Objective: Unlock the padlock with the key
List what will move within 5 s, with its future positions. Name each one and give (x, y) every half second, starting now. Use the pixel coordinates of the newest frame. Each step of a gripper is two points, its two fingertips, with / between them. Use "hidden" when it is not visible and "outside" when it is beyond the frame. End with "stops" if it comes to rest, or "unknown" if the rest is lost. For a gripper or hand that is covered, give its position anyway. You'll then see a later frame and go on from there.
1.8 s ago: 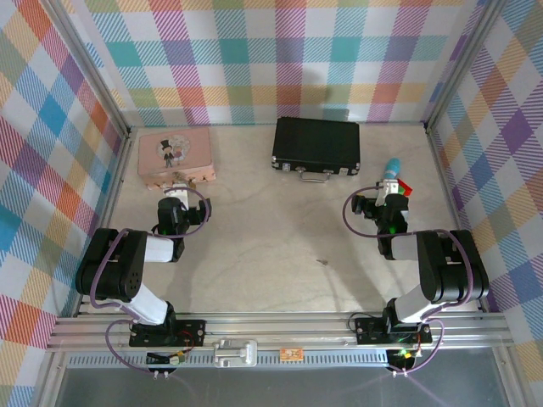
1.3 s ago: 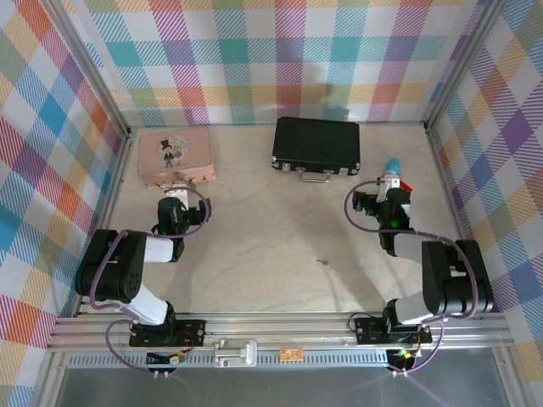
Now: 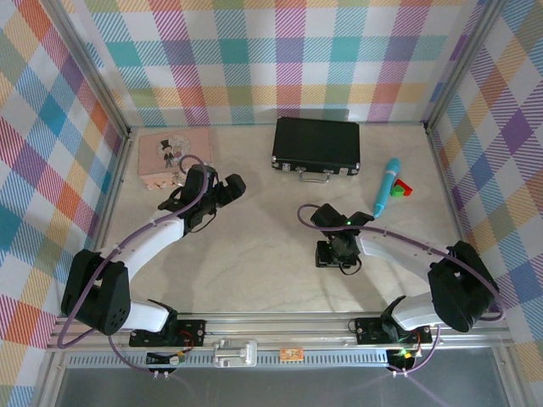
small metal key: hidden hidden hidden (317, 241) (298, 208) (293, 203) (290, 199) hidden (279, 187) stops
robot's left gripper: (216, 197)/(239, 184) (217, 199)/(240, 186) (224, 199)/(247, 186) (246, 198)/(266, 184) (281, 216)/(290, 193) (293, 208)/(294, 184) (292, 201)/(292, 189) (291, 194)/(291, 193) (282, 183)/(282, 182) (279, 176)/(280, 176) (281, 174)/(281, 174)
robot's right gripper: (322, 264)/(334, 264) (320, 263)/(328, 264) (326, 264)/(326, 264) (316, 238)/(316, 238) (299, 209)/(299, 209) (292, 200)/(292, 200) (291, 201)/(291, 201) (291, 202)/(291, 202) (290, 194)/(295, 195) (286, 192)/(290, 195) (282, 187)/(284, 189)

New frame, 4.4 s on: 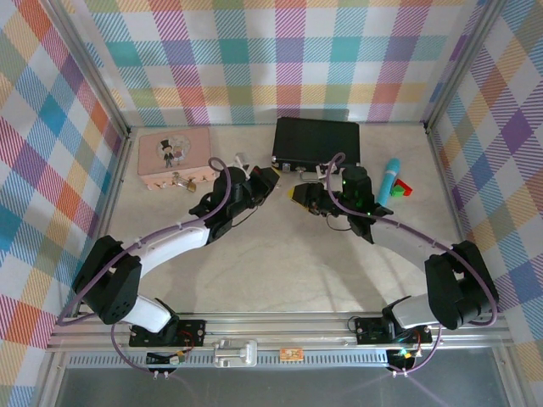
robot's right gripper: (288, 194)/(292, 198) (283, 187)/(285, 189) (280, 188)/(281, 190) (281, 186)/(281, 188) (280, 184)/(281, 186) (279, 183)/(279, 185) (278, 182)/(279, 186) (280, 188)/(281, 191) stops

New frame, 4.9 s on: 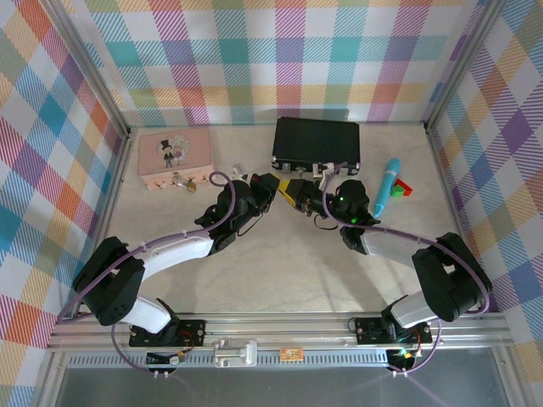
robot's left gripper: (279, 178)/(279, 177) (281, 179)/(281, 178) (281, 179)/(281, 179) (281, 178)/(281, 178) (280, 180)/(280, 179) (277, 182)/(277, 181) (272, 174)/(272, 174) (279, 205)/(280, 204) (290, 211)/(291, 210) (280, 226)/(286, 225) (269, 221)/(280, 218)
robot's right gripper: (279, 186)/(280, 189) (281, 190)/(282, 193) (280, 189)/(281, 192) (279, 187)/(281, 191) (280, 189)/(280, 189) (283, 192)/(284, 192) (280, 188)/(282, 191) (295, 202)/(300, 204) (301, 220)/(306, 223) (307, 221)/(311, 223) (301, 225)/(309, 228)

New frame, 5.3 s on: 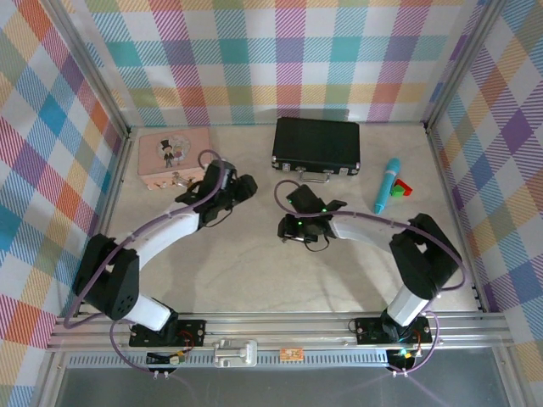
small metal key: (285, 238) hidden hidden hidden hidden (286, 209) (283, 206) hidden hidden (284, 185) (285, 182)
robot's left gripper: (239, 192)/(253, 185) (230, 204)/(243, 195) (230, 203)/(242, 195) (237, 204)/(246, 193) (274, 214)/(277, 198) (287, 214)/(285, 197) (290, 210)/(288, 194) (288, 200)/(288, 200) (284, 193)/(284, 192) (287, 167)/(287, 167) (290, 168)/(291, 167)
robot's right gripper: (283, 233)/(293, 235) (285, 239)/(293, 240) (286, 239)/(287, 239) (290, 221)/(290, 221) (288, 205)/(288, 205) (290, 209)/(290, 209) (286, 204)/(286, 204) (287, 207)/(287, 207) (295, 196)/(302, 195) (291, 192)/(296, 193) (290, 181)/(293, 181)

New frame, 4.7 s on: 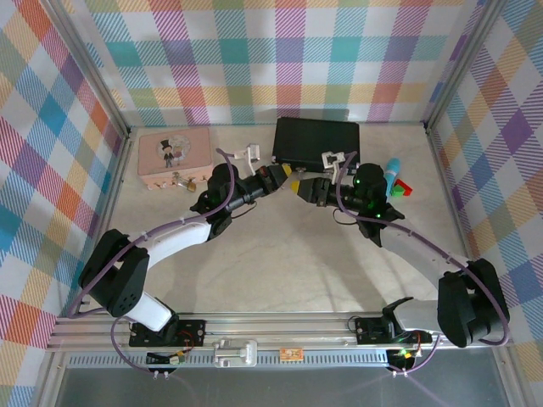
small metal key: (286, 181) (285, 182) (284, 182) (284, 181) (277, 197) (269, 217) hidden hidden hidden hidden (277, 218)
robot's left gripper: (289, 169)/(290, 169) (291, 166)/(291, 166) (292, 164)/(293, 164) (292, 163)/(293, 163) (292, 166)/(296, 162) (279, 172)/(284, 168) (226, 180)/(234, 171) (204, 196)/(214, 185) (202, 204)/(211, 192) (203, 204)/(212, 192) (217, 206)/(225, 193)
robot's right gripper: (292, 185)/(295, 185) (289, 182)/(291, 181) (286, 182)/(287, 181) (286, 180)/(286, 180) (284, 182)/(284, 182) (287, 190)/(287, 190) (269, 222)/(278, 221) (253, 227)/(267, 221) (263, 229)/(273, 223) (267, 224)/(267, 224) (279, 223)/(279, 223)

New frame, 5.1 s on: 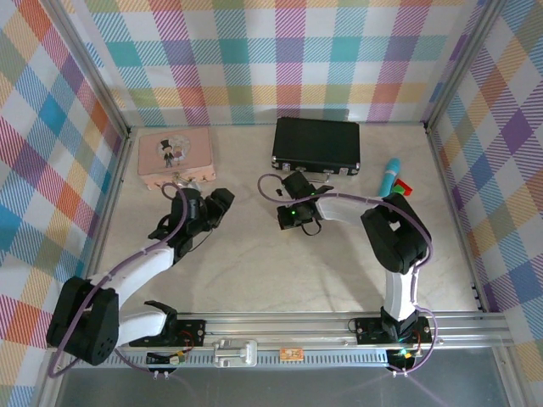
small metal key: (277, 218) (276, 211) (279, 194) (279, 184) (278, 181) (276, 177) (278, 176) hidden hidden hidden hidden
robot's left gripper: (225, 207)/(232, 195) (256, 201)/(263, 189) (269, 175)/(276, 168) (275, 175)/(281, 172) (279, 175)/(279, 175) (274, 169)/(275, 169) (278, 170)/(278, 170) (279, 169)/(279, 169) (279, 169)/(279, 169) (278, 169)/(278, 169) (256, 169)/(270, 167)
robot's right gripper: (281, 223)/(281, 223) (280, 211)/(280, 211) (286, 195)/(286, 195) (285, 185)/(285, 185) (284, 183)/(284, 183) (292, 176)/(300, 175) (283, 177)/(285, 175) (281, 176)/(281, 174) stops

